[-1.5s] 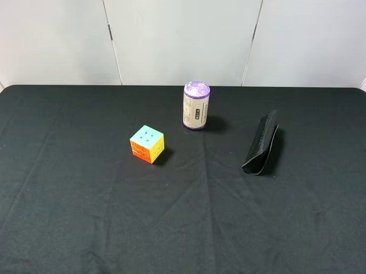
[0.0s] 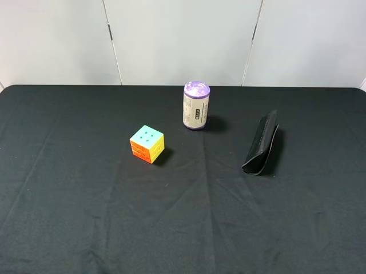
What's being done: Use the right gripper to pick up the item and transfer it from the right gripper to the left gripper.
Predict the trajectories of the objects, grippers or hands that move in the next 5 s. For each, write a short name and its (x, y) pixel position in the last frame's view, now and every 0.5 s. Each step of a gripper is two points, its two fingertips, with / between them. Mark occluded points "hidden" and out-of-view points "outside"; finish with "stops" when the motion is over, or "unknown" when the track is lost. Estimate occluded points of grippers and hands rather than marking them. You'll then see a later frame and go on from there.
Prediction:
black glasses case: (261, 143) (261, 143) (261, 143) (261, 143) (261, 143) (256, 139) (254, 98) (266, 78) (247, 95) (224, 114) (216, 115)
right gripper: outside outside (271, 126)/(316, 139) (240, 152)/(287, 156) (242, 163)/(280, 164) (254, 162)/(265, 163) (264, 125)/(273, 126) (286, 109)/(295, 105) (274, 123)/(281, 116) (259, 134)/(263, 125) (250, 132)/(254, 123)

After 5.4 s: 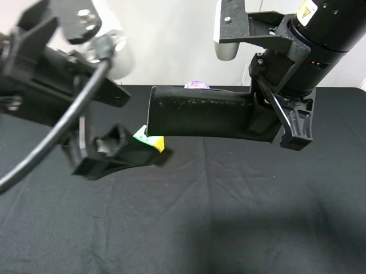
black glasses case: (213, 112) (198, 113) (198, 117) (201, 119) (202, 120) (202, 120) (203, 114) (204, 107) (205, 99) (170, 92) (132, 84)
left gripper: (159, 154)/(129, 99) (188, 148)/(161, 99) (176, 123)/(172, 113) (177, 123)/(173, 113) (177, 123)/(173, 114) (178, 122)/(174, 113) (179, 118)/(174, 109) (180, 112)/(175, 103) (181, 106)/(176, 96) (154, 97)/(149, 89) (124, 89)/(120, 82)
right gripper: (246, 130)/(250, 121) (234, 131)/(238, 122) (234, 136)/(238, 122) (240, 148)/(242, 110) (288, 118)/(298, 84) outside outside outside outside outside outside

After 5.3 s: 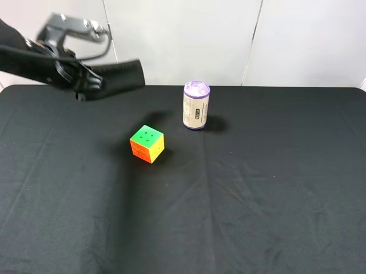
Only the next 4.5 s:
black glasses case: (110, 81) (113, 105) (107, 111) (100, 114) stops
left gripper: (108, 84)/(104, 78) (113, 101)/(103, 91) (114, 96)/(102, 80) (113, 88)/(101, 67) (89, 64)/(69, 33) outside outside outside outside outside

